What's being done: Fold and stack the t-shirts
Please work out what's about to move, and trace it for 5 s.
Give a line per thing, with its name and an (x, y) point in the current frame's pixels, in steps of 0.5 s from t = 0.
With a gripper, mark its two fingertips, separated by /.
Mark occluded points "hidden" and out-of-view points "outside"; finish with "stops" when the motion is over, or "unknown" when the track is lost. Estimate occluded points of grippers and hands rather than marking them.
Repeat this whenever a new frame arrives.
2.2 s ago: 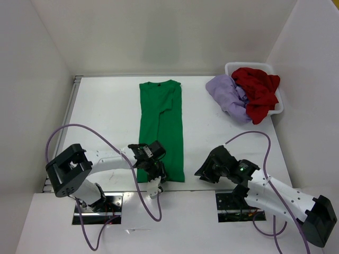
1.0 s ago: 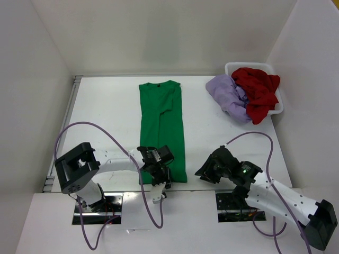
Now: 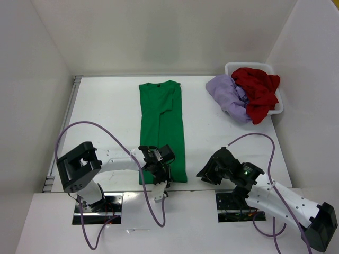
green t-shirt: (162, 132) (162, 132) (162, 132) (162, 132) (162, 132) (162, 132) (162, 130) (161, 123) (160, 116) (161, 115) (161, 113)
robot's left gripper: (171, 181)/(171, 181) (165, 179)/(165, 179) (167, 180)/(161, 181) (156, 169)/(149, 174) (145, 179)/(138, 183) (149, 179)/(140, 182) (145, 180)/(145, 180) (151, 161)/(151, 161) (148, 125)/(148, 125) (150, 117)/(150, 117) (151, 114)/(151, 114)
robot's right gripper: (197, 175)/(201, 178) (197, 175)/(201, 178) (197, 176)/(203, 180) (188, 169)/(198, 173) (180, 172)/(191, 175) (176, 175)/(186, 177) (179, 177)/(182, 177) (177, 168)/(177, 168) (178, 126)/(178, 126) (178, 119)/(178, 119) (180, 117)/(180, 117)

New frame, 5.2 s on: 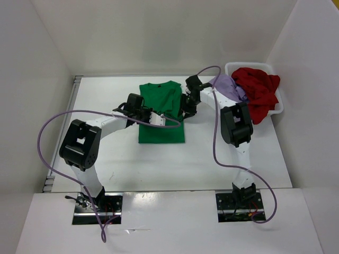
green t-shirt: (162, 113) (162, 113) (162, 113) (162, 113) (162, 113) (162, 113) (162, 116) (162, 124) (165, 147) stops
robot's left gripper: (151, 115)/(150, 117) (141, 99)/(143, 111) (138, 117)/(137, 131) (139, 137)/(134, 151) (142, 138)/(140, 141) (141, 140)/(141, 140) (142, 141)/(142, 141) (142, 150)/(142, 150) (141, 158)/(141, 158) (144, 140)/(144, 140) (147, 128)/(147, 128)
robot's right gripper: (179, 116)/(184, 118) (184, 107)/(184, 107) (175, 121)/(175, 121) (175, 108)/(177, 108) (182, 131)/(190, 133) (179, 139)/(187, 142) (180, 142)/(180, 142) (182, 153)/(182, 153) (184, 175)/(184, 175) (192, 150)/(192, 150) (191, 136)/(191, 136)

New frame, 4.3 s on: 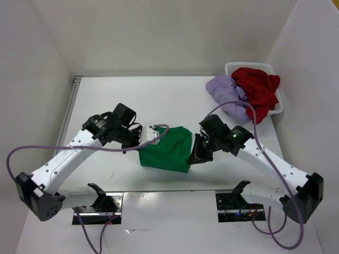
green t-shirt: (166, 149) (167, 148) (167, 144) (163, 140) (163, 140) (163, 140) (163, 140) (163, 140) (151, 131) (118, 109) (102, 98)
robot's left gripper: (141, 149)/(141, 149) (147, 132)/(147, 132) (149, 126)/(149, 127) (138, 123)/(142, 127) (144, 117)/(149, 123) (132, 118)/(139, 123) (134, 141)/(144, 145) (143, 141)/(148, 141) (137, 133)/(137, 133) (100, 108)/(100, 108) (80, 86)/(80, 86)
robot's right gripper: (188, 163)/(188, 163) (191, 141)/(191, 141) (190, 133)/(193, 134) (192, 117)/(193, 117) (182, 127)/(182, 127) (181, 124)/(184, 125) (184, 119)/(190, 121) (188, 121)/(195, 123) (190, 119)/(197, 122) (188, 114)/(195, 116) (190, 114)/(198, 116)

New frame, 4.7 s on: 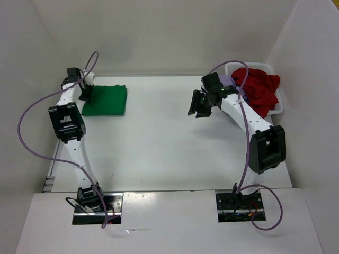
green t-shirt: (105, 101) (100, 97) (96, 93) (94, 92) stops
red t-shirt: (258, 93) (258, 93) (258, 93) (258, 93) (258, 93) (258, 93) (258, 93) (257, 92) (254, 90) (260, 86) (264, 82)
lavender t-shirt: (230, 98) (230, 98) (230, 98) (230, 98) (230, 98) (230, 98) (230, 98) (229, 97) (229, 96) (234, 97) (238, 106)
robot's left gripper: (90, 101)/(90, 101) (80, 90)/(80, 90) (79, 93)/(79, 93) (65, 93)/(80, 94) (65, 74)/(82, 76) (126, 67)/(137, 80) (144, 125)/(150, 140) (128, 124)/(138, 138) stops
robot's right gripper: (189, 114)/(196, 116) (190, 115)/(197, 116) (188, 116)/(195, 118) (186, 116)/(197, 119) (194, 101)/(212, 105) (217, 85)/(236, 91) (225, 91)/(244, 97) (249, 98)/(264, 107) (257, 103)/(257, 103) (274, 79)/(274, 80) (280, 70)/(281, 70)

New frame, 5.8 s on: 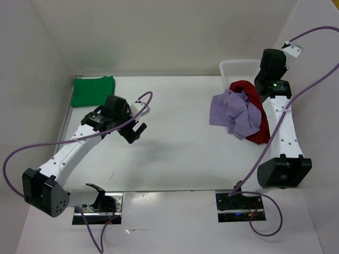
red t-shirt: (256, 112) (256, 112) (257, 112) (257, 111) (257, 110) (263, 101) (276, 82) (252, 91) (186, 104) (167, 107) (167, 108)
robot's left gripper: (128, 124)/(139, 137) (128, 126)/(138, 139) (127, 126)/(138, 139) (128, 128)/(138, 141) (128, 128)/(138, 141) (128, 128)/(138, 141) (128, 126)/(138, 139) (117, 119)/(130, 130) (103, 102)/(120, 111) (109, 112)/(124, 120) (112, 117)/(126, 125)
robot's right gripper: (272, 74)/(272, 74) (254, 103)/(267, 112) (253, 104)/(266, 112) (255, 96)/(268, 104) (255, 95)/(264, 99) (261, 96)/(261, 96) (308, 45)/(308, 45) (267, 26)/(267, 26) (180, 81)/(196, 80) (179, 113)/(196, 113) (156, 129)/(168, 127)

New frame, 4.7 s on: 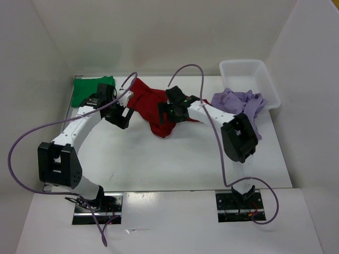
red t-shirt: (166, 107) (164, 113) (162, 137) (167, 159) (171, 163) (171, 163) (171, 163) (171, 162) (172, 161) (179, 157) (183, 155)
robot's left gripper: (114, 118)/(127, 126) (110, 117)/(125, 125) (106, 113)/(121, 121) (109, 110)/(123, 120) (135, 138)/(142, 152) (143, 144)/(148, 159) (150, 152)/(153, 166) (148, 155)/(148, 155) (123, 127)/(127, 134) (177, 149)/(175, 165) (187, 154)/(186, 169)
robot's right gripper: (161, 123)/(176, 121) (161, 129)/(161, 129) (163, 105)/(163, 105) (172, 110)/(185, 109) (163, 152)/(175, 148) (174, 155)/(186, 155) (174, 167)/(182, 167) (182, 166)/(182, 166) (200, 141)/(200, 141) (216, 115)/(216, 115) (214, 121)/(214, 121)

